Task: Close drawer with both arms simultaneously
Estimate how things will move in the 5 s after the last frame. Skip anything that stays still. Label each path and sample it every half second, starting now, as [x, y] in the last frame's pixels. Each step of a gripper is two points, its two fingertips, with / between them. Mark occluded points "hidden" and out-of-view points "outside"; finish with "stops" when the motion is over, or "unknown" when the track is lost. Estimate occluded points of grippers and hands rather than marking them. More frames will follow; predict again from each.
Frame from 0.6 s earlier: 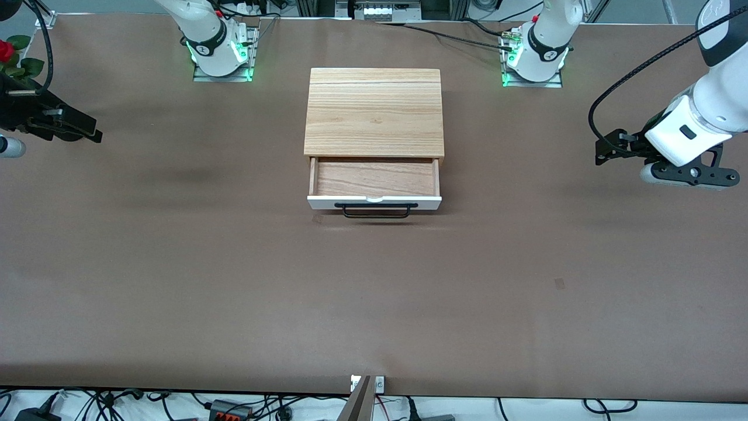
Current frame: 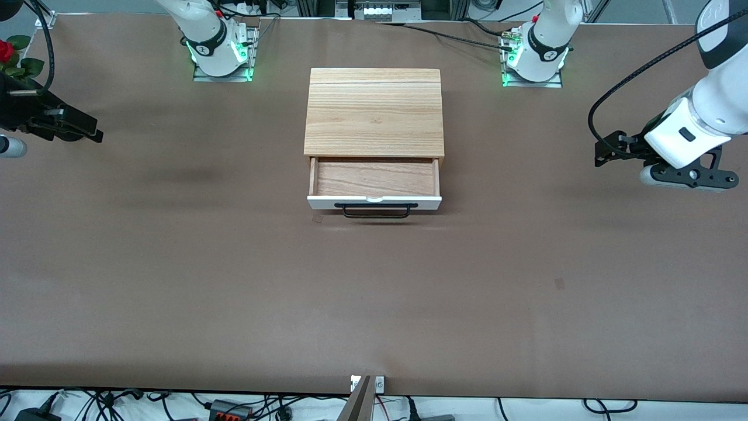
white-fronted wooden drawer: [374, 185] [374, 185] [374, 185] [374, 185] [374, 185] [374, 185] [374, 185] [374, 178] [374, 169] stops
robot's left gripper: [597, 163]/[642, 168] [572, 168]/[615, 176] [511, 191]/[550, 202] [469, 212]/[505, 223] [443, 218]/[476, 230] [425, 216]/[457, 227] [424, 205]/[454, 216] [424, 195]/[455, 206] [419, 179]/[449, 192] [419, 166]/[448, 179] [421, 166]/[451, 179]
robot's right gripper: [55, 137]/[100, 139] [56, 137]/[100, 139] [92, 150]/[134, 149] [189, 195]/[222, 190] [252, 216]/[283, 210] [297, 223]/[328, 220] [315, 214]/[345, 212] [317, 200]/[346, 197] [316, 185]/[345, 181] [315, 171]/[344, 167] [315, 169]/[344, 165]

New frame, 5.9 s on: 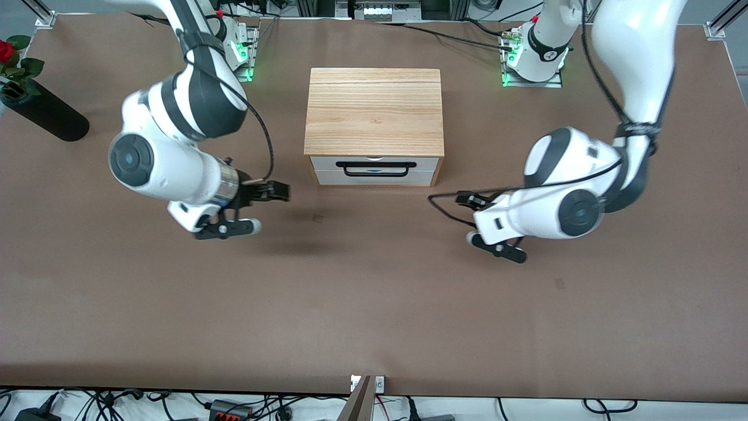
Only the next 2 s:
robot's left gripper: [458, 200]/[490, 213] [519, 202]/[553, 219] [585, 186]/[628, 194] [595, 172]/[641, 175] [585, 154]/[631, 156]
robot's right gripper: [253, 202]/[288, 197] [147, 201]/[191, 201] [74, 156]/[122, 159] [68, 151]/[112, 153] [67, 138]/[111, 140]

